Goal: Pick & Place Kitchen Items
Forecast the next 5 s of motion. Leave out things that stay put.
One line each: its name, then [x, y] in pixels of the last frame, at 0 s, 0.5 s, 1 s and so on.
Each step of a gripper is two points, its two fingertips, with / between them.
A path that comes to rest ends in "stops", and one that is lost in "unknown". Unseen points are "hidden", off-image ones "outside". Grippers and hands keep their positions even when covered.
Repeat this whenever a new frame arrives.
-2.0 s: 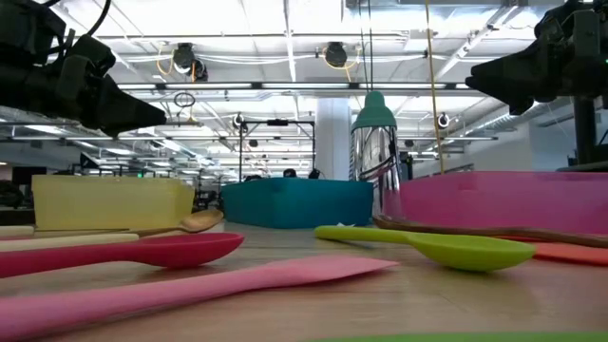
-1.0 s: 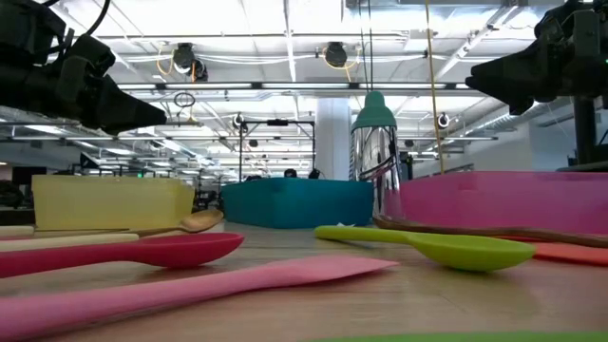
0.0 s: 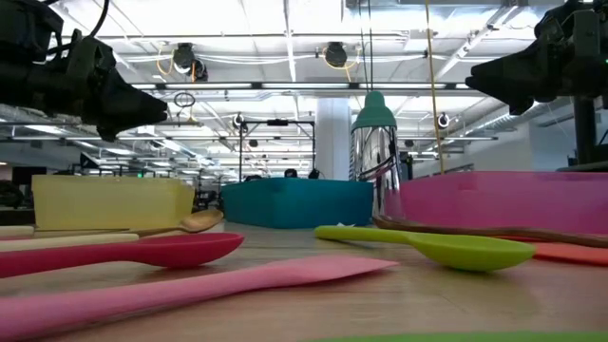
robot's left gripper: [168, 116]/[167, 108] [171, 92]/[170, 82] [175, 65]/[174, 55] [208, 73]/[210, 64] [231, 111]/[236, 103] [260, 100]/[265, 93] [284, 80]/[289, 71] [269, 71]/[275, 58] [210, 142]/[217, 135] [184, 200]/[194, 196] [166, 236]/[176, 237]
robot's right gripper: [472, 93]/[467, 100] [472, 93]/[467, 100] [472, 94]/[467, 101] [472, 94]/[467, 101] [472, 94]/[467, 101] [472, 77]/[467, 84] [475, 60]/[468, 70] [469, 43]/[458, 57] [445, 73]/[441, 82] stops

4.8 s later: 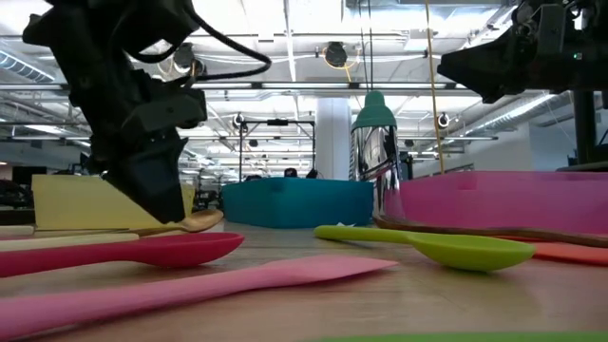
gold metal spoon: [157, 228] [155, 229] [179, 181] [190, 117] [162, 140] hidden hidden hidden hidden hidden hidden
robot's left gripper: [172, 221]/[182, 219] [168, 238]/[174, 239] [218, 173]/[219, 173] [211, 112]/[212, 112] [174, 138]/[175, 138] [146, 178]/[148, 179] [109, 207]/[112, 208] [106, 210]/[114, 212] [113, 211]/[118, 212] [154, 191]/[155, 191] [215, 146]/[215, 146]

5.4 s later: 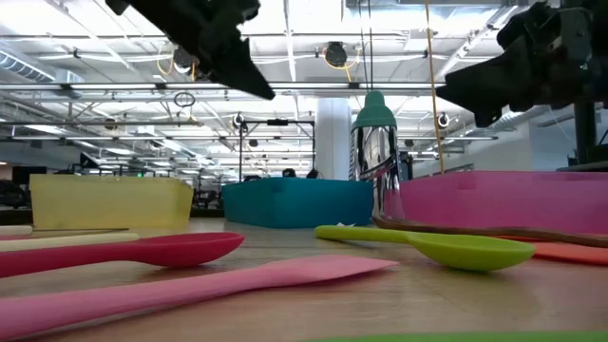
red silicone spoon: [119, 253] [119, 253] [119, 253] [119, 253] [119, 253] [119, 253] [119, 253] [119, 253] [119, 253] [127, 229] [137, 199]
robot's left gripper: [273, 96]/[274, 95] [291, 80]/[290, 75] [291, 97]/[289, 82] [248, 76]/[253, 49] [100, 169]/[105, 139] [117, 164]/[121, 133] [36, 166]/[27, 133] [107, 173]/[102, 154] [65, 243]/[44, 236] [89, 238]/[73, 234] [72, 283]/[59, 289]
robot's right gripper: [442, 79]/[434, 90] [430, 84]/[421, 96] [423, 90]/[414, 100] [421, 78]/[412, 85] [422, 84]/[412, 90] [415, 94]/[408, 100] [417, 96]/[409, 104] [417, 97]/[409, 103] [416, 96]/[409, 101] [416, 96]/[409, 101] [415, 90]/[408, 95]

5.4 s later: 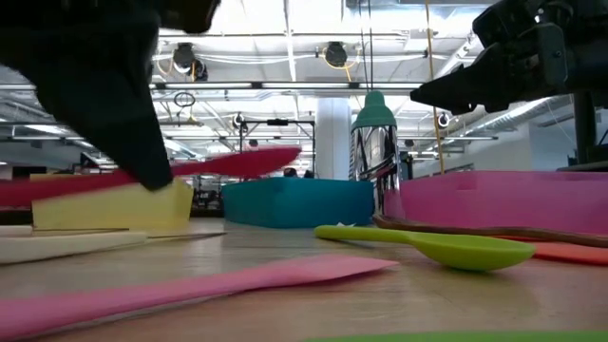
red silicone spoon: [144, 175] [153, 112] [156, 101] [157, 124] hidden hidden hidden hidden hidden hidden hidden
robot's left gripper: [162, 187]/[163, 186] [190, 89]/[192, 88] [172, 102]/[174, 103] [168, 119]/[171, 120] [142, 184]/[145, 186] [138, 215]/[141, 216] [134, 215]/[143, 217] [152, 184]/[160, 185] [198, 115]/[204, 112] [228, 78]/[231, 74] [228, 75]/[231, 71]
robot's right gripper: [415, 91]/[408, 96] [416, 92]/[408, 99] [415, 90]/[408, 98] [416, 93]/[409, 101] [416, 92]/[409, 101] [416, 92]/[409, 101] [416, 92]/[409, 102] [420, 77]/[412, 88] [404, 59]/[395, 74] [399, 94]/[393, 107] [460, 170]/[457, 176]

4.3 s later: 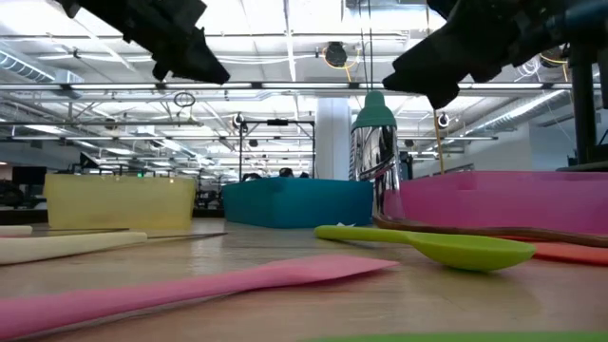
robot's right gripper: [390, 70]/[382, 86] [441, 141]/[438, 150] [470, 208]/[467, 209] [488, 224]/[483, 224] [474, 187]/[464, 186] [446, 92]/[432, 100] [435, 71]/[415, 80] [428, 98]/[422, 110] [525, 209]/[520, 211] [527, 234]/[518, 233] [526, 257]/[519, 254]

